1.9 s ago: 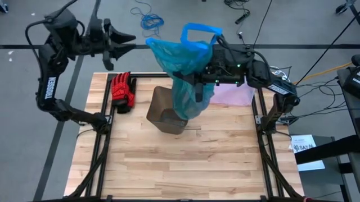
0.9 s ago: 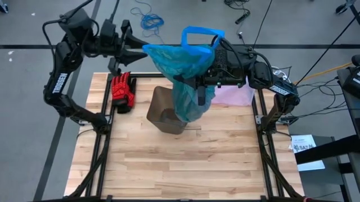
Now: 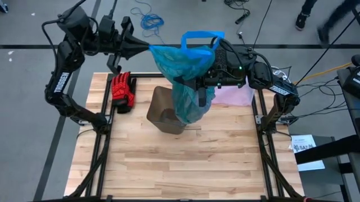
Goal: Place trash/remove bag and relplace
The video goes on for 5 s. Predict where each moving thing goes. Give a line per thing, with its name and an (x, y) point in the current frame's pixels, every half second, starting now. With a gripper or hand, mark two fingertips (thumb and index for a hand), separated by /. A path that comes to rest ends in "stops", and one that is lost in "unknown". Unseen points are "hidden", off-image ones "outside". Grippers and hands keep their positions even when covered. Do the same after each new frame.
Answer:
teal trash bag: (187, 75) (187, 75) (182, 79) (176, 82) (174, 73) (163, 48) (151, 55) (145, 64) (141, 72) (138, 78) (141, 81)
robot's left gripper: (149, 45)/(148, 48) (144, 39)/(144, 39) (135, 27)/(135, 27) (115, 16)/(115, 16) (108, 7)/(108, 7) (105, 7)/(105, 15) (93, 11)/(93, 19) (98, 15)/(97, 23) (97, 18)/(97, 26) (93, 22)/(92, 30) (103, 28)/(102, 35)
robot's right gripper: (174, 78)/(174, 78) (174, 80)/(174, 80) (172, 85)/(172, 85) (169, 87)/(169, 87) (167, 80)/(167, 80) (156, 43)/(156, 43) (142, 50)/(142, 50) (137, 68)/(138, 67) (133, 69)/(137, 66) (134, 62)/(137, 60) (142, 60)/(144, 58)

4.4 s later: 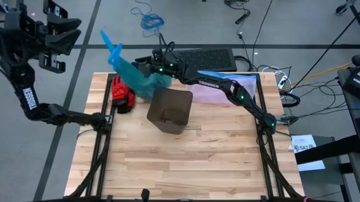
teal trash bag: (138, 77) (140, 80) (142, 84) stops
brown plastic bin: (170, 109) (170, 109) (170, 109) (170, 109) (170, 109) (170, 109) (170, 109) (170, 109) (170, 109) (172, 111) (181, 124)
robot's left gripper: (93, 21)/(93, 30) (96, 24)/(96, 32) (125, 50)/(125, 50) (152, 68)/(152, 69) (159, 85)/(159, 85) (158, 80)/(158, 80) (145, 51)/(145, 51) (137, 46)/(137, 46) (134, 44)/(134, 44) (131, 43)/(131, 43) (131, 43)/(131, 43)
robot's right gripper: (133, 62)/(136, 59) (139, 62)/(141, 61) (172, 44)/(172, 44) (205, 51)/(205, 51) (199, 67)/(199, 67) (198, 68)/(198, 68) (175, 101)/(175, 101) (183, 131)/(183, 131) (172, 120)/(172, 120) (183, 124)/(183, 124) (190, 137)/(190, 137)

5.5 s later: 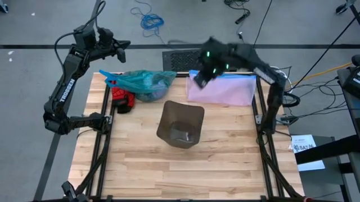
pink trash bag with blue rim: (220, 88) (220, 88) (220, 88) (220, 88) (219, 88) (218, 82) (208, 74) (188, 78) (176, 100) (176, 115) (177, 117)
hand on the right: outside (227, 197)/(239, 190) (229, 192)/(241, 185) (230, 187)/(243, 178) (229, 187)/(243, 180) outside outside outside outside outside outside
robot's left gripper: (131, 43)/(131, 43) (133, 44)/(133, 44) (133, 45)/(133, 45) (133, 46)/(133, 46) (132, 46)/(132, 46) (132, 46)/(132, 46) (133, 47)/(133, 47) (134, 48)/(134, 48) (134, 48)/(134, 48) (137, 52)/(137, 52) (146, 76)/(144, 78)
robot's right gripper: (196, 81)/(196, 81) (207, 70)/(210, 66) (212, 75)/(215, 71) (214, 77)/(218, 74) (212, 76)/(212, 76) (211, 64)/(211, 64) (210, 57)/(210, 57) (197, 64)/(197, 64) (172, 131)/(172, 131) (169, 152)/(169, 152) (169, 153)/(169, 153)

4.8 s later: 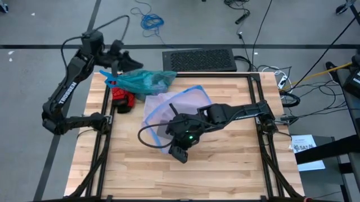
robot's left gripper: (142, 65)/(142, 66) (149, 88)/(145, 92) (158, 108)/(154, 114) (163, 112)/(161, 118) (165, 116)/(165, 116) (156, 102)/(156, 102) (155, 99)/(155, 101) (158, 95)/(156, 101) (166, 95)/(165, 103) (171, 96)/(171, 104) (174, 98)/(174, 100)
robot's right gripper: (169, 153)/(169, 153) (171, 154)/(171, 154) (172, 156)/(172, 156) (172, 156)/(172, 156) (173, 158)/(173, 158) (173, 141)/(173, 139) (179, 108)/(182, 98) (177, 99)/(178, 91) (174, 93)/(174, 93) (172, 93)/(172, 93) (171, 93)/(171, 93)

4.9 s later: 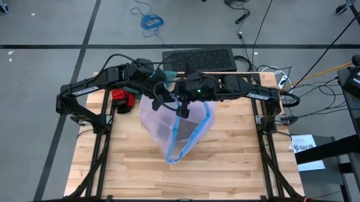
pink trash bag with blue rim: (177, 122) (174, 118) (177, 116) (179, 112) (181, 107) (183, 104) (185, 102) (185, 102) (183, 99) (180, 94) (171, 88)
robot's left gripper: (173, 97)/(174, 101) (160, 94)/(160, 94) (167, 103)/(167, 103) (169, 107)/(169, 107) (159, 86)/(159, 86) (172, 102)/(172, 104) (166, 93)/(172, 101) (172, 91)/(178, 99) (166, 86)/(171, 92) (165, 83)/(165, 83) (170, 78)/(170, 78)
robot's right gripper: (170, 93)/(170, 93) (173, 85)/(173, 85) (171, 83)/(171, 83) (176, 79)/(176, 79) (178, 76)/(178, 76) (178, 72)/(178, 72) (178, 73)/(178, 73) (178, 73)/(178, 73) (177, 73)/(177, 73) (179, 77)/(179, 77) (180, 77)/(180, 77)

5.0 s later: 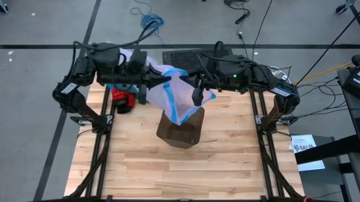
pink trash bag with blue rim: (171, 88) (173, 91) (174, 95) (175, 96) (174, 97) (174, 97) (166, 90) (164, 87) (170, 90) (171, 97) (172, 98)
robot's left gripper: (170, 78)/(170, 78) (170, 81)/(170, 81) (170, 78)/(170, 78) (170, 71)/(170, 71) (170, 67)/(170, 67) (170, 68)/(170, 68) (170, 66)/(170, 66) (170, 67)/(170, 67) stops
robot's right gripper: (180, 77)/(180, 77) (182, 83)/(185, 75) (192, 98)/(192, 88) (182, 102)/(182, 100) (185, 96)/(185, 96) (187, 109)/(186, 102) (180, 94)/(180, 93) (174, 86)/(174, 86) (199, 94)/(201, 87) (185, 112)/(185, 112) (201, 100)/(203, 88)

